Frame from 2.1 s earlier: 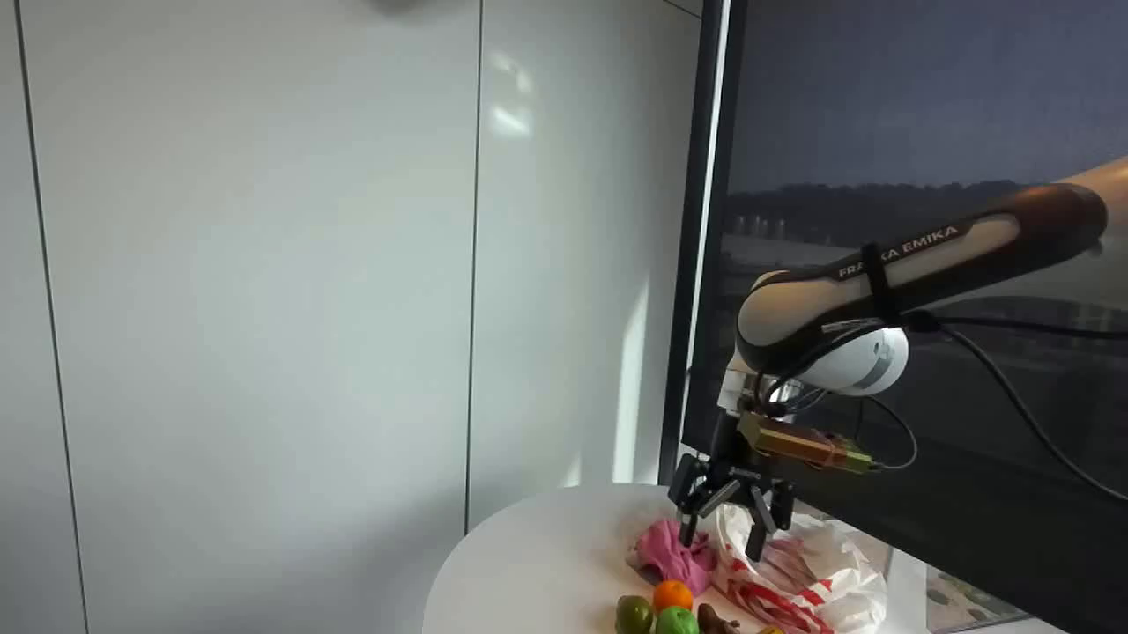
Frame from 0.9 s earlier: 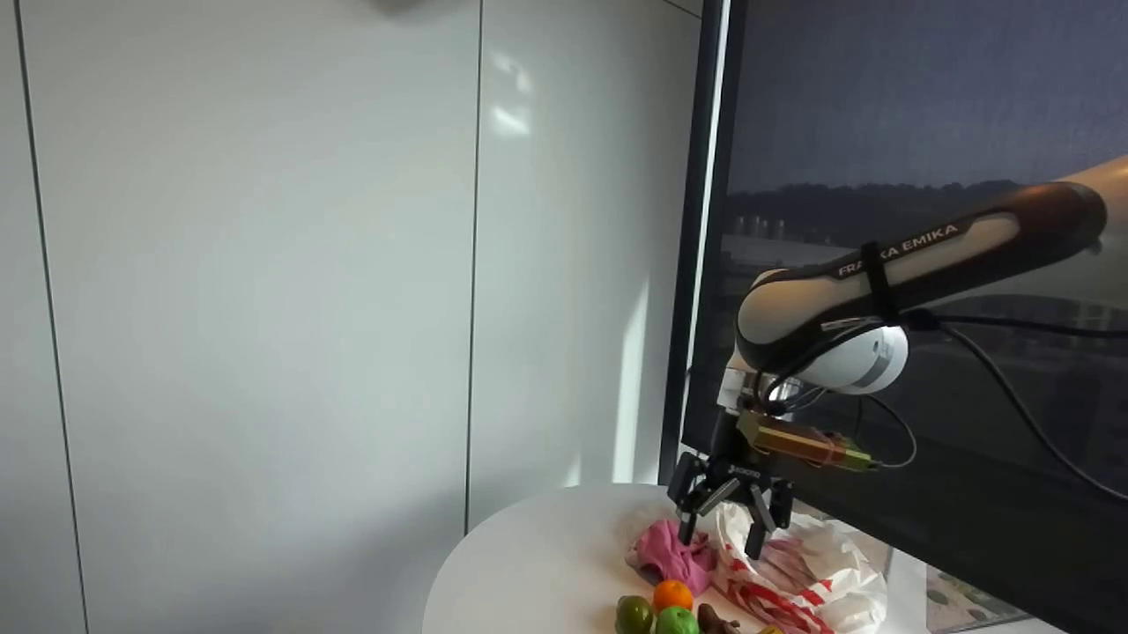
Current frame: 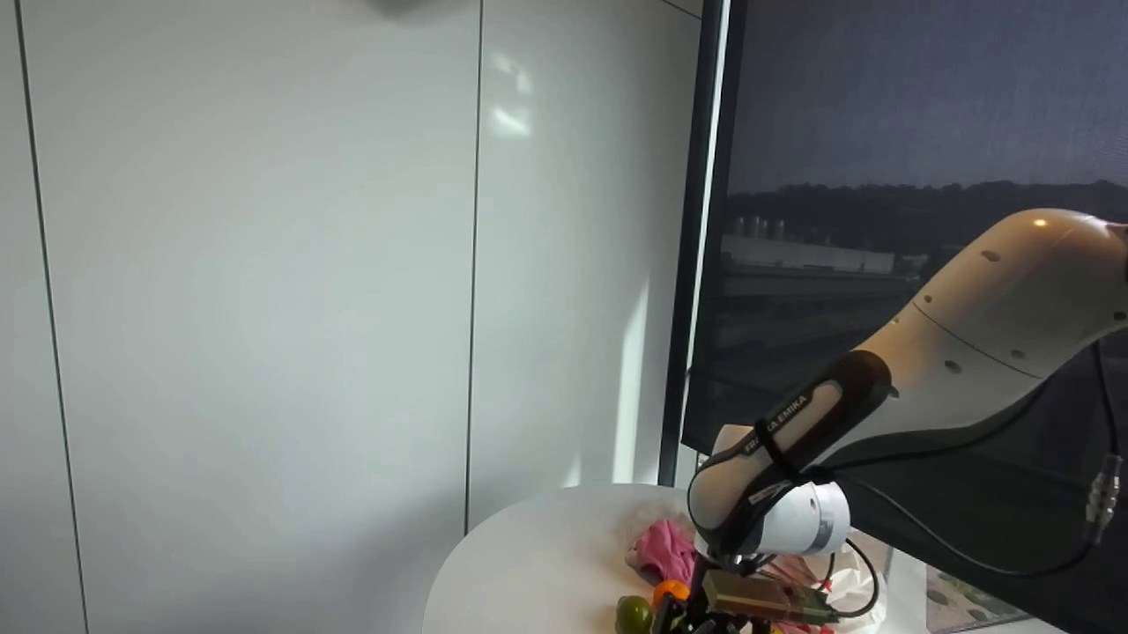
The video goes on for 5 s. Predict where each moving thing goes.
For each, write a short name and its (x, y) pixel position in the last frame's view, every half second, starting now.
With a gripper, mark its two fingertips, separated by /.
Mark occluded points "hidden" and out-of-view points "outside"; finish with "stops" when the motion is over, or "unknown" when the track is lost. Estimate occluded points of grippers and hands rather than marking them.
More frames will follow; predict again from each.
gripper: outside outside outside outside outside (662, 552)/(655, 550) (757, 482)/(751, 479) (837, 504)/(830, 501) (819, 537)/(812, 534) (803, 544)/(797, 542) (776, 564)/(770, 562)

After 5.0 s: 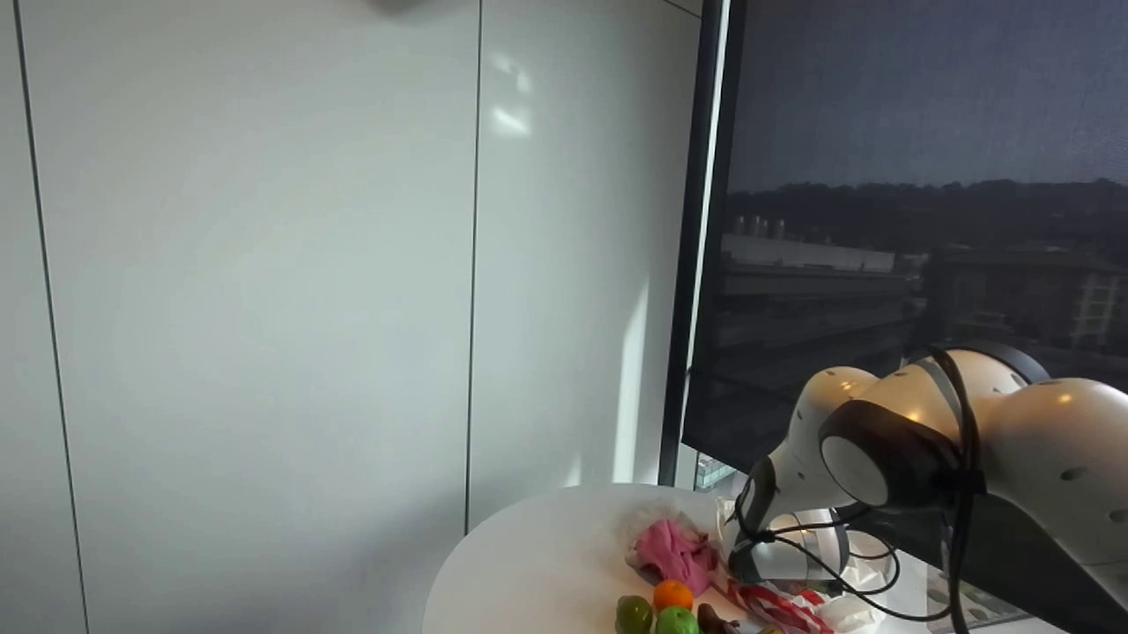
brown plush toy: (717, 629) (717, 629) (717, 629) (717, 629) hidden hidden (717, 629) (719, 627) (730, 614) (758, 572) (786, 529)
gripper: (776, 564)/(770, 562) (785, 584)/(759, 576) (767, 561)/(722, 548) (707, 592)/(659, 578) outside/(688, 632) outside outside outside outside (739, 599)/(731, 598) (786, 522)/(778, 521)

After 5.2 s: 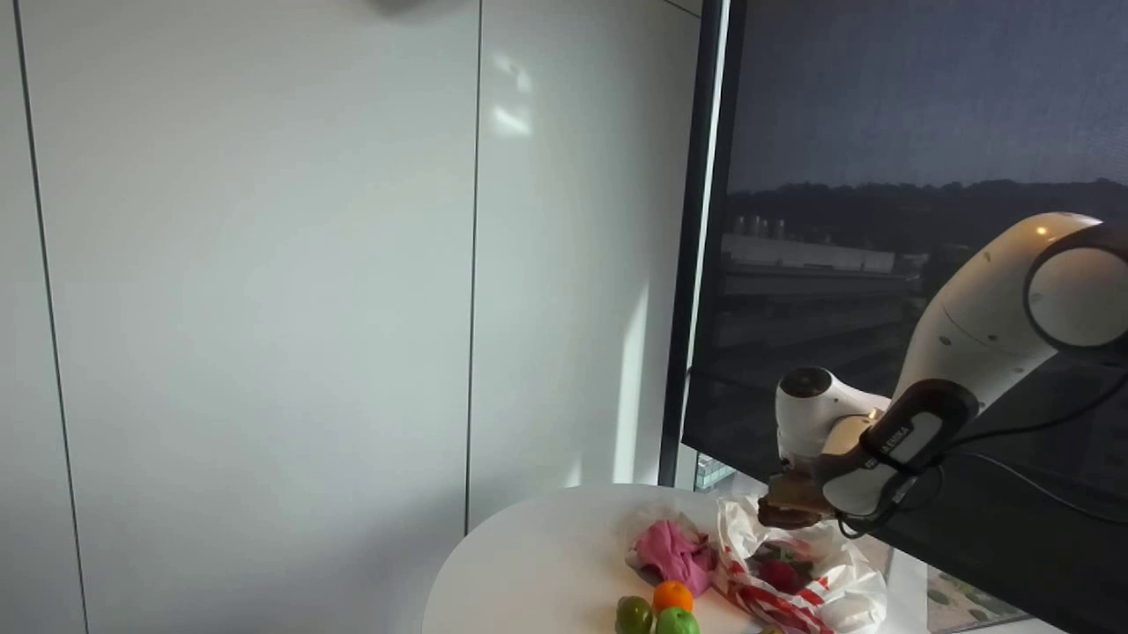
red plush strawberry: (781, 569) (778, 569) (774, 567) (767, 566) (760, 564) stops
brown plush toy: (797, 512) (807, 548) (804, 561) (795, 556) (786, 564) (782, 565) (772, 557) (780, 557) stops
gripper: (810, 510)/(802, 510) (835, 540)/(827, 539) (831, 563)/(824, 562) (802, 539)/(795, 538) (799, 564)/(793, 562) (800, 576)/(786, 571) (798, 560)/(758, 546) (819, 589)/(770, 569) (853, 598)/(804, 574) (865, 606)/(818, 581) (859, 603)/(814, 578)

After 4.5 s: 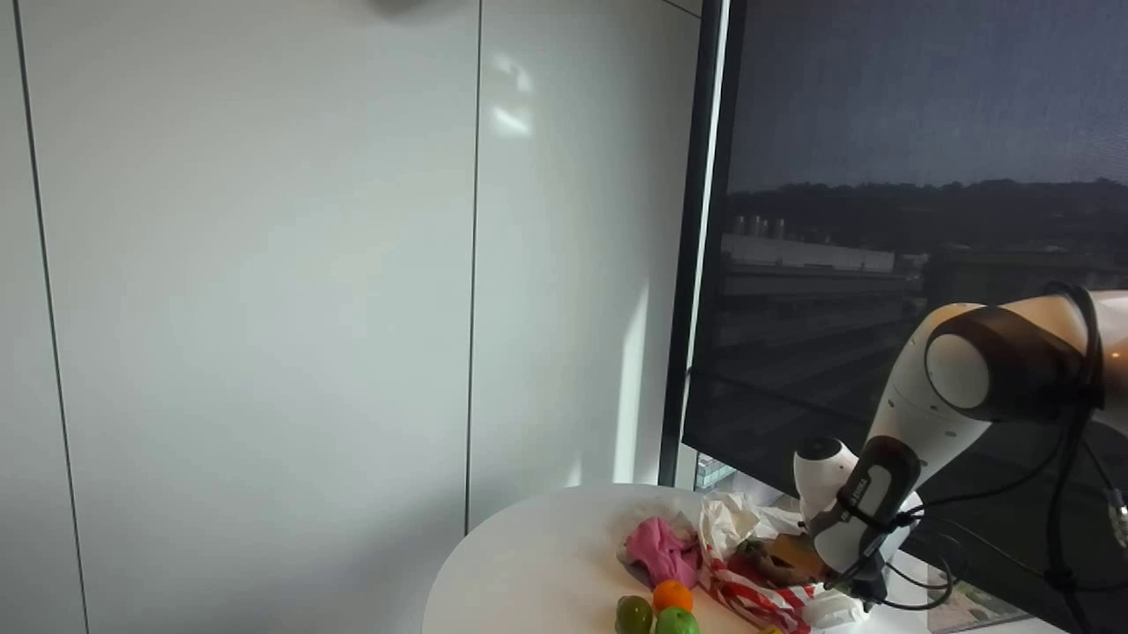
gripper: (865, 607)/(818, 581) (859, 604)/(814, 578) (850, 615)/(806, 588) (836, 611)/(813, 597) (824, 603)/(820, 600) (826, 586)/(820, 584) (846, 602)/(815, 592) (868, 604)/(817, 589) (864, 609)/(815, 592) (859, 608)/(811, 593) (856, 601)/(809, 590)

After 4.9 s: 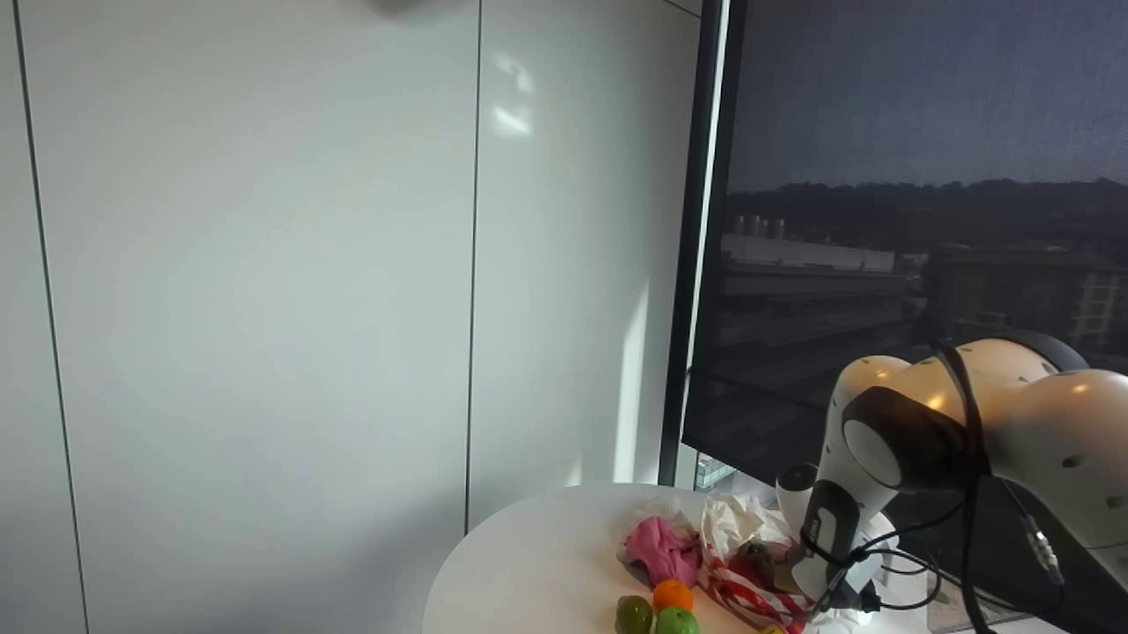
red plush strawberry: (754, 564) (754, 564) (754, 564) (756, 564) (771, 572) (783, 580) stops
brown plush toy: (802, 576) hidden hidden hidden hidden (856, 599) (854, 593) (856, 594) (861, 606) stops
white and red plastic bag: (786, 571) (786, 571) (786, 571) (787, 571) (804, 577) (821, 583) stops
gripper: (856, 604)/(808, 592) (851, 596)/(817, 589) (836, 594)/(830, 593) (839, 597)/(832, 595) (864, 612)/(857, 611) (874, 619)/(868, 619) (869, 616)/(863, 616) (871, 620)/(865, 620) (856, 582)/(826, 584) (790, 572)/(741, 563) (734, 607)/(686, 584)

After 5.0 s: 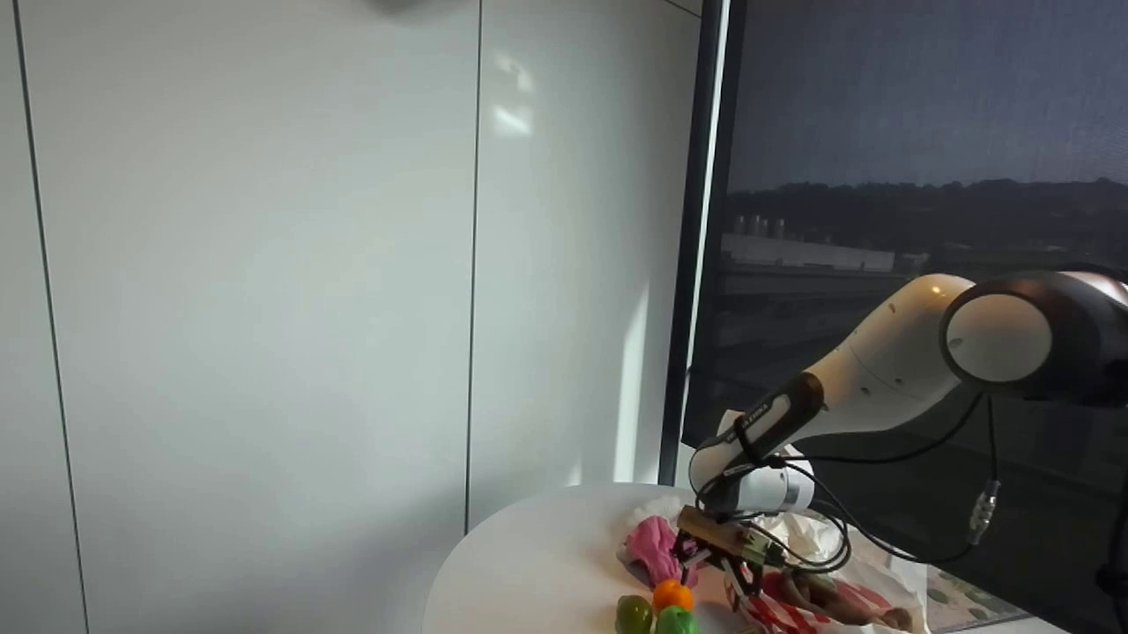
bright green round fruit: (677, 627) (677, 627) (677, 629) (677, 630) (693, 612) (713, 591) (781, 562) (831, 573) (850, 583) (867, 592) (872, 592)
gripper: (734, 607)/(686, 584) outside/(656, 615) outside/(657, 631) outside/(654, 632) outside/(658, 632) (727, 602)/(689, 589) (801, 573)/(762, 557) (850, 584)/(810, 569) (862, 591)/(822, 579) (852, 580)/(803, 567) (784, 570)/(738, 554)

